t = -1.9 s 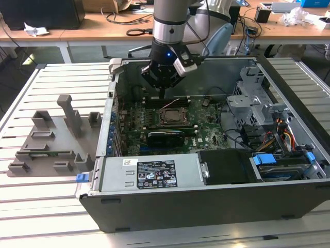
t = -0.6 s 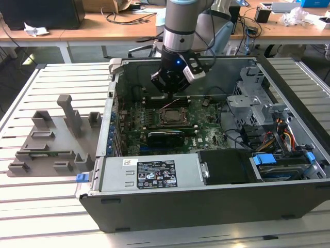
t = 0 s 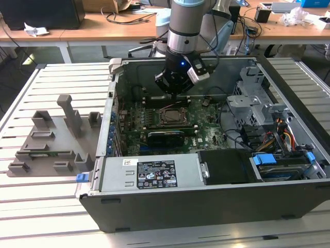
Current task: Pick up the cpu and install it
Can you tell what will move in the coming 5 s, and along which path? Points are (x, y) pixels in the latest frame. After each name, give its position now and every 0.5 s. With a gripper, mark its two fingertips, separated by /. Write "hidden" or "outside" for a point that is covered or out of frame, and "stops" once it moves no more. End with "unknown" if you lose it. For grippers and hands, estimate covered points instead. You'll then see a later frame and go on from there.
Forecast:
gripper: (174, 105)/(174, 105) (179, 109)/(178, 109) (178, 108)/(178, 108) (178, 103)/(178, 103) (178, 98)/(178, 98) (175, 98)/(174, 98) (170, 98)/(170, 98) (169, 99)/(169, 99) stops

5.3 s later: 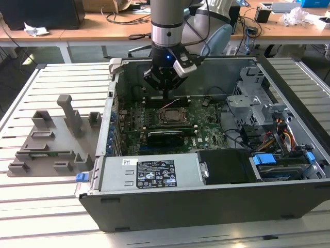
gripper: (166, 101)/(166, 101) (166, 103)/(166, 103) (166, 104)/(166, 104) (167, 105)/(167, 105) (170, 106)/(170, 106) (171, 106)/(171, 106) (172, 107)/(172, 107) (174, 108)/(174, 108) (176, 108)/(176, 108) (176, 108)/(175, 108) (176, 103)/(176, 103)

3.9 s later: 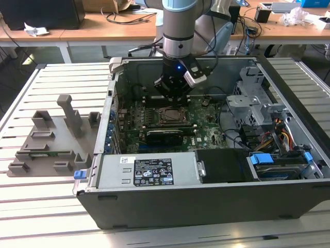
gripper: (176, 108)/(175, 108) (176, 108)/(176, 108) (176, 104)/(176, 104) (173, 103)/(173, 103) (170, 102)/(169, 102) (169, 102)/(169, 102) (169, 103)/(169, 103) (169, 103)/(169, 103) (170, 103)/(169, 103) stops

